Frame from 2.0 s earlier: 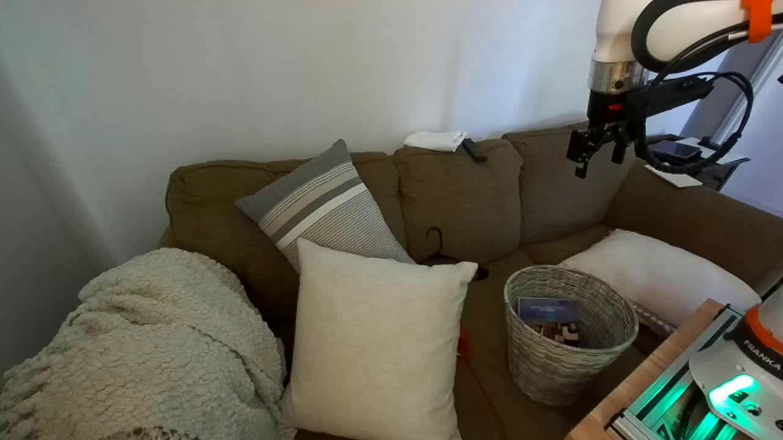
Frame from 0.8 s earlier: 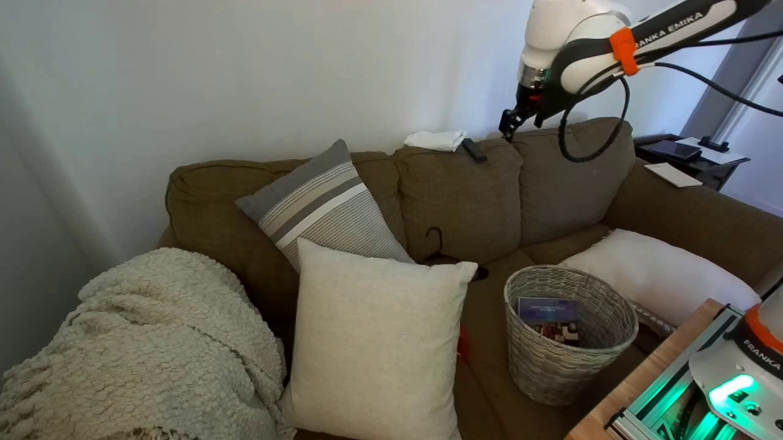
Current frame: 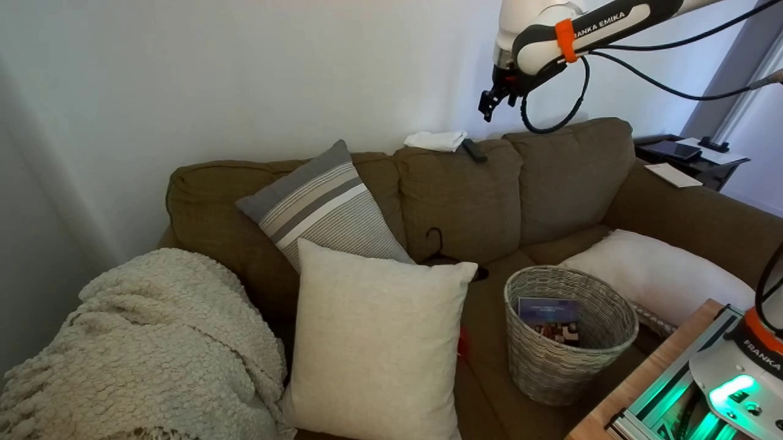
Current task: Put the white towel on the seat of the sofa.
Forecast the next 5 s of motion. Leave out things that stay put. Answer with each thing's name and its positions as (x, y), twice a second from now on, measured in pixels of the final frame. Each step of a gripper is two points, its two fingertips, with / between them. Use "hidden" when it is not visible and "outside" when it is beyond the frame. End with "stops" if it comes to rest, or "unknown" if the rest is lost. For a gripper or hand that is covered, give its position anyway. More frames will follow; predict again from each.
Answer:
white towel: (436, 141) (436, 141) (436, 141) (436, 141) (436, 141) (436, 141) (436, 140) (436, 138) (453, 129) (474, 120) (526, 132)
gripper: (511, 105)/(489, 119) (481, 121)/(465, 139) (473, 121)/(458, 140) (460, 127)/(451, 149) (456, 126)/(448, 149) (457, 130)/(449, 152) (453, 133)/(447, 145) (453, 136)/(452, 139) (465, 107)/(463, 110) (495, 88)/(493, 91) (545, 89)/(542, 92)

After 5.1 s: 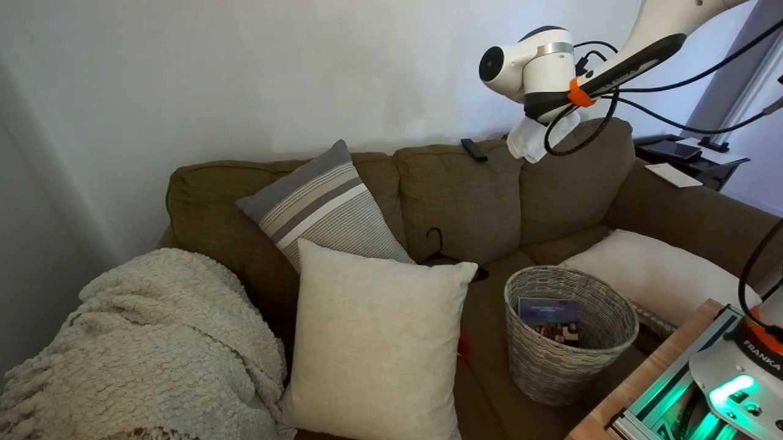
white towel: (540, 134) (578, 176) (577, 181) (575, 214) (585, 255) (597, 270) (597, 276) (590, 285) hidden hidden hidden
gripper: (557, 98)/(555, 102) (601, 152)/(599, 155) (595, 147)/(592, 151) (588, 182)/(587, 186) (584, 233)/(585, 236) (605, 244)/(606, 248) (606, 249)/(608, 253) (577, 260)/(579, 263) (565, 258)/(568, 260) (543, 265)/(546, 267) (554, 275)/(556, 277)

